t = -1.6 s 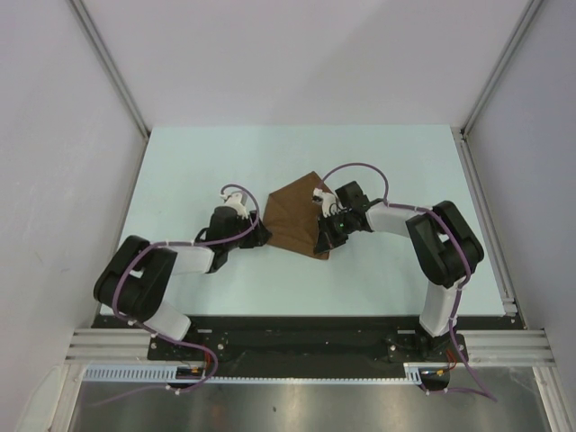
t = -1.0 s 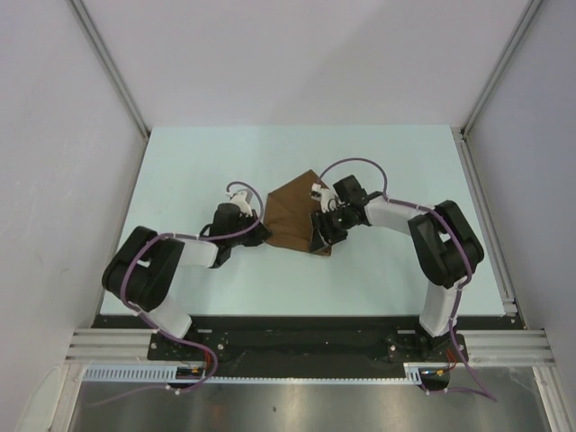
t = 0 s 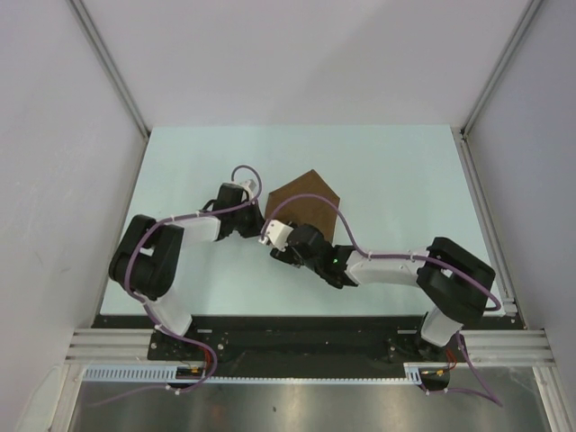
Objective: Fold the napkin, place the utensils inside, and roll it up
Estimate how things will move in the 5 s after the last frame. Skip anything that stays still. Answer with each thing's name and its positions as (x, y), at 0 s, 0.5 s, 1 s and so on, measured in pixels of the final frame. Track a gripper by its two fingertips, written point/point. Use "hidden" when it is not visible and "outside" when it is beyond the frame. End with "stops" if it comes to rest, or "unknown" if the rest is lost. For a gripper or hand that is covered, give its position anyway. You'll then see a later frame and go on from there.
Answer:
brown cloth napkin: (302, 210) (303, 210) (304, 210) (305, 210) (303, 217) (304, 226) stops
robot's left gripper: (270, 232)/(270, 232) (270, 232)/(270, 232) (271, 232)/(271, 232) (270, 230)/(273, 230) (251, 225)/(269, 221) (256, 222)/(274, 223) (272, 224)/(289, 230) (274, 227)/(291, 234) (273, 229)/(287, 235) (276, 231)/(279, 232) (276, 231)/(276, 231)
robot's right gripper: (287, 249)/(295, 234) (290, 253)/(296, 239) (292, 243)/(299, 230) (294, 242)/(295, 241) (295, 247)/(295, 247) (294, 253)/(295, 253) (297, 250)/(297, 250) (298, 247)/(298, 247) (298, 247)/(298, 247) (298, 246)/(298, 246) (296, 234)/(301, 235)

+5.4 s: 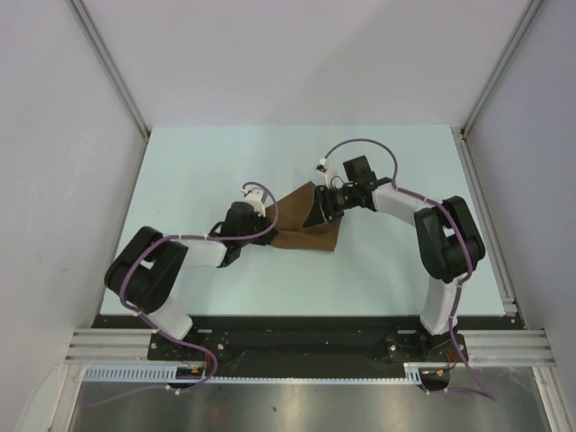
robot's left gripper: (276, 231)/(276, 231) (276, 231)/(276, 231) (276, 231)/(276, 231) (276, 229)/(276, 229) (277, 228)/(277, 228) (278, 228)/(278, 228) (278, 228)/(278, 228) (278, 225)/(280, 225) (251, 213)/(274, 212) (248, 229)/(271, 228) (255, 231)/(276, 231)
robot's right gripper: (304, 226)/(311, 225) (309, 243)/(318, 239) (315, 246)/(319, 243) (319, 245)/(319, 245) (317, 239)/(327, 236) (295, 250)/(305, 234) (301, 247)/(309, 232) (301, 243)/(303, 239) (297, 248)/(299, 245) stops

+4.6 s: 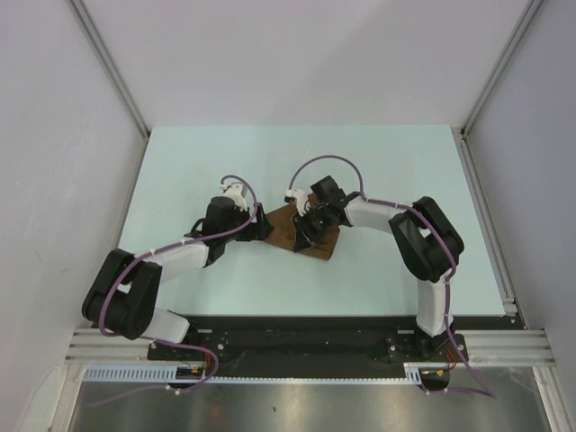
brown cloth napkin: (305, 228) (305, 228) (305, 228) (305, 227) (305, 226) (306, 224) (307, 228) (305, 238) stops
robot's left gripper: (250, 227)/(272, 227) (256, 232)/(276, 231) (270, 228)/(272, 228) (274, 225)/(274, 225) (275, 225)/(275, 225) (275, 225)/(276, 225) (252, 222)/(275, 219) (251, 232)/(272, 230) (259, 230)/(273, 229) (270, 231)/(272, 231) (277, 226)/(277, 226)
robot's right gripper: (295, 250)/(296, 249) (295, 249)/(296, 248) (295, 247)/(296, 247) (293, 228)/(302, 219) (289, 249)/(298, 233) (296, 241)/(300, 235) (297, 241)/(299, 238) (293, 252)/(295, 250) (294, 251)/(295, 250) (294, 251)/(297, 249) (291, 240)/(303, 229)

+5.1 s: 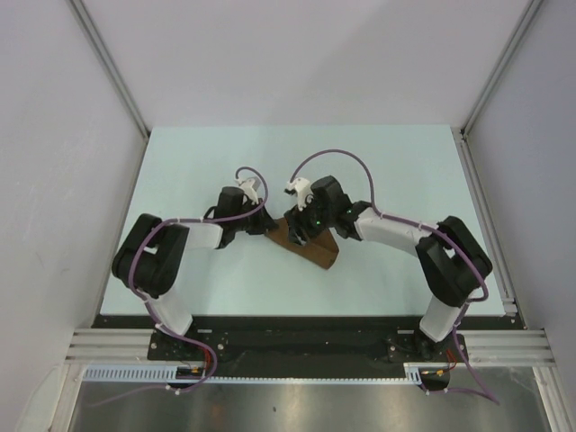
robot's left gripper: (277, 226)/(277, 226) (279, 225)/(279, 225) (280, 225)/(280, 225) (257, 215)/(277, 213) (250, 229)/(269, 227) (260, 227)/(275, 225) (273, 224)/(273, 224) (276, 221)/(276, 221) (277, 220)/(277, 220) (266, 217)/(281, 213) (255, 213)/(273, 208)
robot's right gripper: (288, 239)/(300, 227) (289, 248)/(298, 234) (294, 249)/(301, 238) (296, 244)/(299, 241) (291, 249)/(293, 247) (290, 249)/(292, 248) (288, 247)/(294, 244) (284, 238)/(295, 226) (289, 250)/(298, 235) (294, 241)/(302, 230) (296, 231)/(303, 226)

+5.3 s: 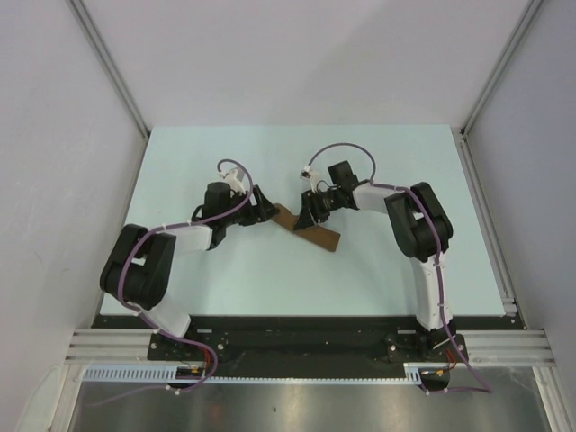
robot's left gripper: (262, 213)/(279, 210) (273, 217)/(278, 216) (279, 214)/(280, 214) (281, 213)/(281, 213) (280, 213)/(284, 212) (254, 199)/(272, 192) (260, 209)/(277, 203) (278, 212)/(291, 207) (286, 205)/(292, 202) stops
robot's right gripper: (294, 230)/(299, 228) (292, 234)/(296, 232) (297, 232)/(308, 227) (291, 240)/(304, 224) (298, 234)/(307, 223) (301, 229)/(306, 224) (301, 226)/(306, 225) (301, 226)/(306, 226) (300, 225)/(311, 224) (297, 222)/(315, 210) (298, 230)/(314, 214)

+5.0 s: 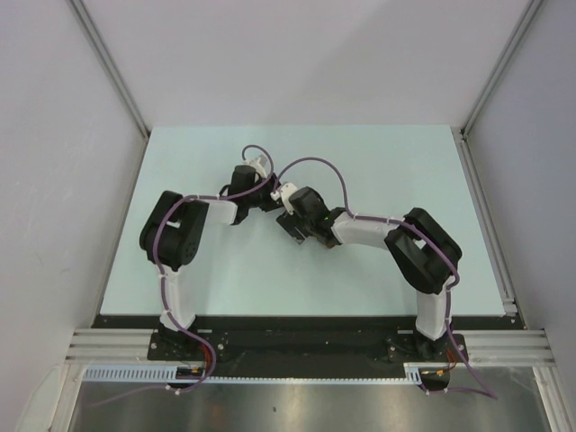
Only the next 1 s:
robot's left gripper: (288, 203)/(296, 200) (275, 200)/(292, 194) (241, 188)/(263, 178)
robot's right gripper: (297, 230)/(313, 214) (308, 222)/(323, 211) (300, 227)/(319, 212)

